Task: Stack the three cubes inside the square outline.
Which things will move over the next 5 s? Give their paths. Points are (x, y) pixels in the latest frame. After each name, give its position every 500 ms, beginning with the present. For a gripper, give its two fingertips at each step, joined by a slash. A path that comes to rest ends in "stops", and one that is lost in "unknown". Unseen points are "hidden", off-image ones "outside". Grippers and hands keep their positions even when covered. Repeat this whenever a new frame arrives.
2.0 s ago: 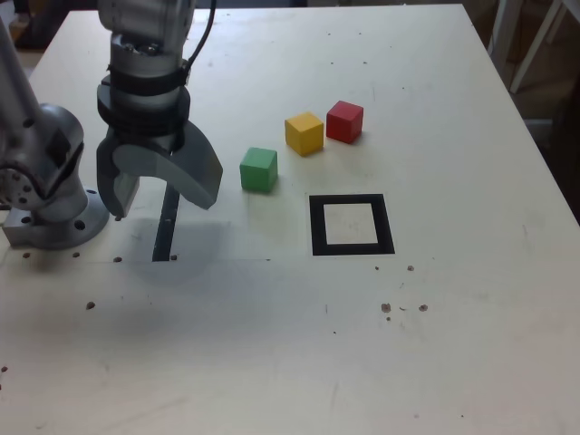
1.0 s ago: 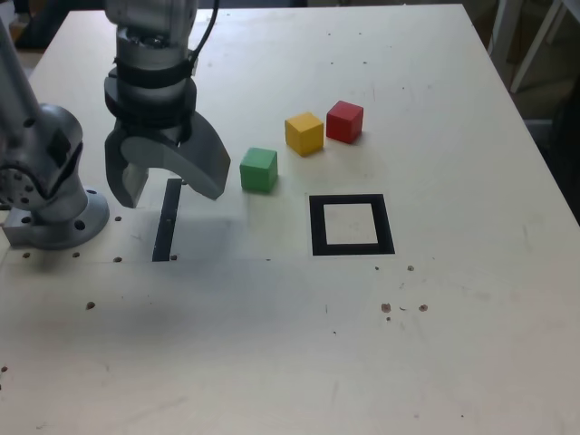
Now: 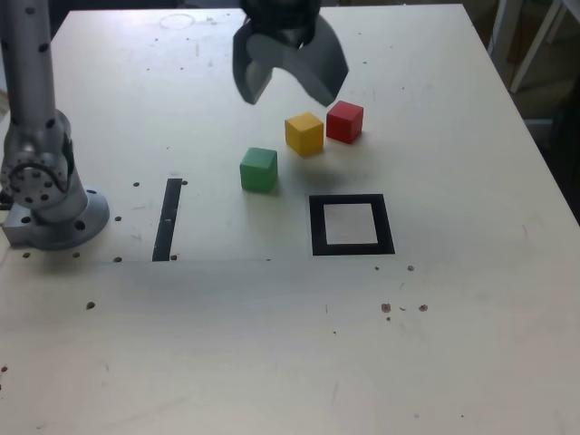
red cube: (344, 122) (345, 122) (345, 122) (346, 121) (345, 116) (343, 110) (341, 143) (336, 189) (344, 198) (343, 206) (344, 209)
gripper: (334, 119)/(265, 94) (369, 111)/(307, 84) (383, 137)/(336, 115) (352, 126)/(336, 118) (348, 123)/(333, 116) (358, 99)/(341, 93) (349, 151)/(328, 146) (342, 186)/(321, 182) (345, 191)/(324, 188) (388, 202)/(319, 193) (382, 187)/(310, 177)

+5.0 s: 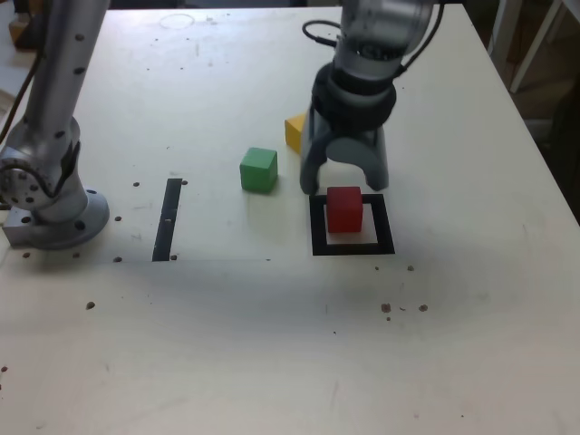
yellow cube: (304, 133) (304, 133) (304, 133) (305, 133) (306, 134) (314, 129) (327, 131) (337, 157) (343, 172) (345, 177) (345, 186)
gripper: (382, 187)/(310, 177) (348, 121)/(279, 117) (332, 117)/(274, 120) (308, 139)/(281, 139) (306, 139)/(291, 139) (308, 137)/(292, 136) (334, 136)/(316, 135) (340, 163)/(320, 161) (346, 179)/(326, 176) (382, 188)/(325, 179) (396, 188)/(318, 176)

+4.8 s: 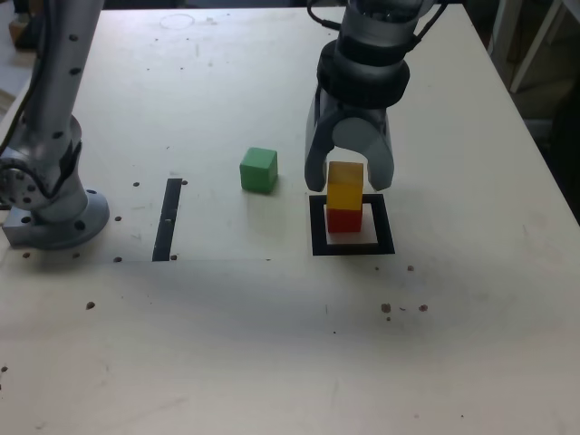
green cube: (259, 169) (259, 169) (259, 169) (259, 169) (259, 169) (259, 169) (261, 157) (271, 131) (307, 103) (331, 130) (341, 145)
gripper: (397, 191)/(320, 179) (373, 154)/(294, 145) (313, 148)/(236, 136) (297, 178)/(228, 154) (288, 194)/(227, 171) (255, 187)/(235, 180) (253, 184)/(236, 178) (272, 144)/(254, 138) (315, 119)/(295, 113) (342, 146)/(321, 141) (344, 166)/(324, 160)

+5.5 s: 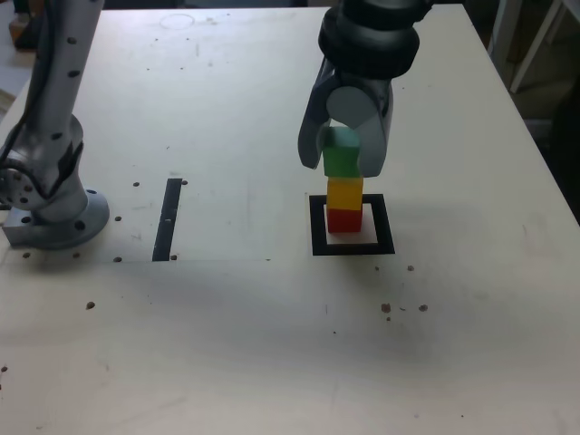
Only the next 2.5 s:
gripper: (345, 170)/(325, 163) (401, 187)/(320, 160) (397, 172)/(315, 147) (316, 131)/(231, 109) (243, 169)/(161, 152) (214, 212)/(136, 196)

